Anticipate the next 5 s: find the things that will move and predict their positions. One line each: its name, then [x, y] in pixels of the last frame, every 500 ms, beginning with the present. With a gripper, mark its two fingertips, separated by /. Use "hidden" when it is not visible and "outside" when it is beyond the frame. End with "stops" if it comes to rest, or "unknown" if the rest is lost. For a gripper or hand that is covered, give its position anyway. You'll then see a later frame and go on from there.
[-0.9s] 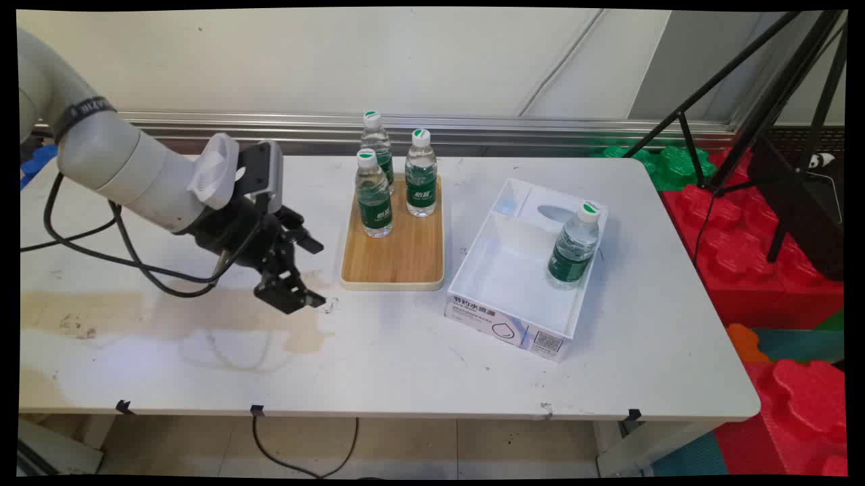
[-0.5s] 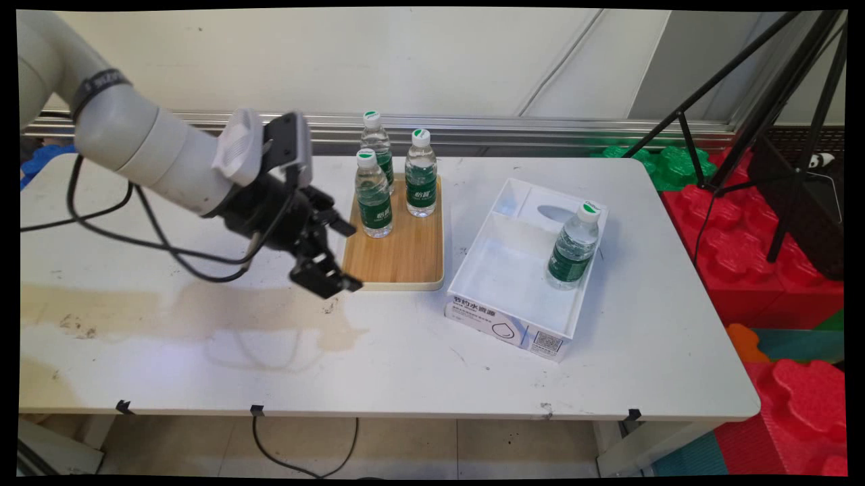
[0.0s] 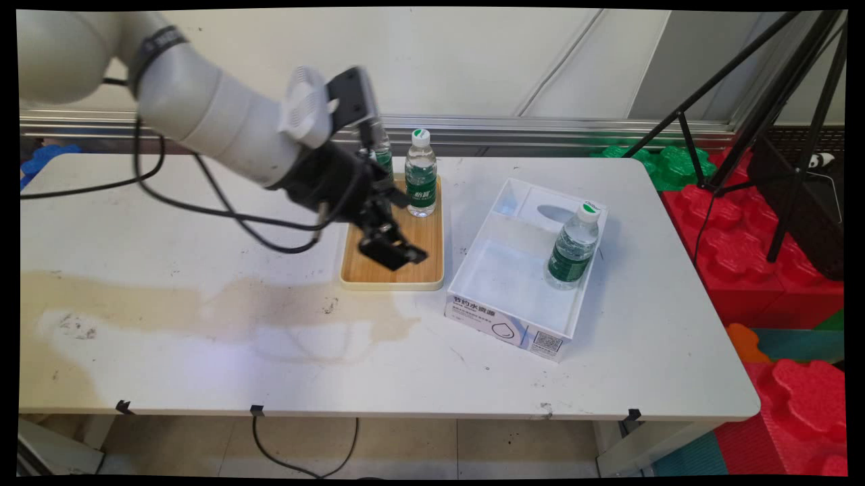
water bottle with green label: [573, 247] [573, 247] [573, 247] [573, 247] [573, 247] [574, 248] [569, 242] [566, 209] [520, 194] [470, 182] [427, 187]
black robot gripper: [426, 255]/[409, 203] [492, 241]/[469, 187] [542, 240]/[515, 189] [581, 247]/[554, 198] [600, 256]/[574, 209] [602, 258]/[583, 226] [596, 248]/[580, 220] [592, 217]/[575, 188] [544, 201]/[527, 173] [492, 186]/[476, 159] [446, 191]/[433, 164]

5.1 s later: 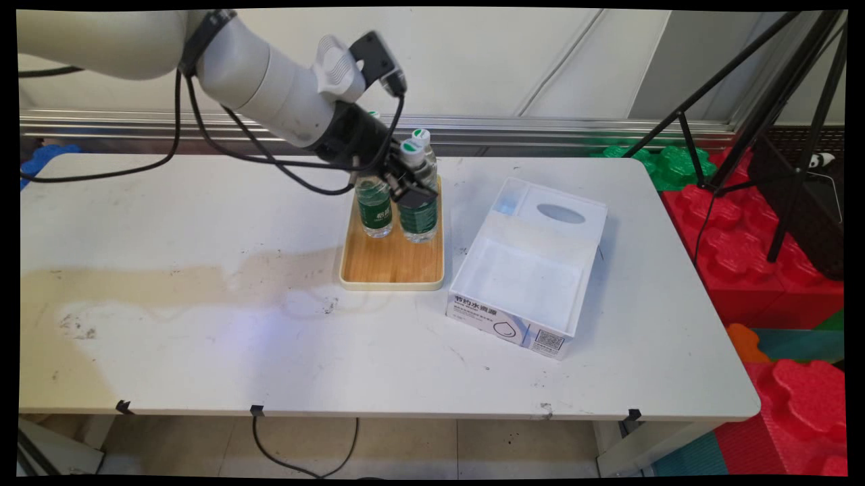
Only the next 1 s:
water bottle with green label: [416, 193] [411, 209] [412, 225]
black robot gripper: [435, 197]/[423, 170] [428, 213]/[416, 187] [428, 231]/[418, 205]

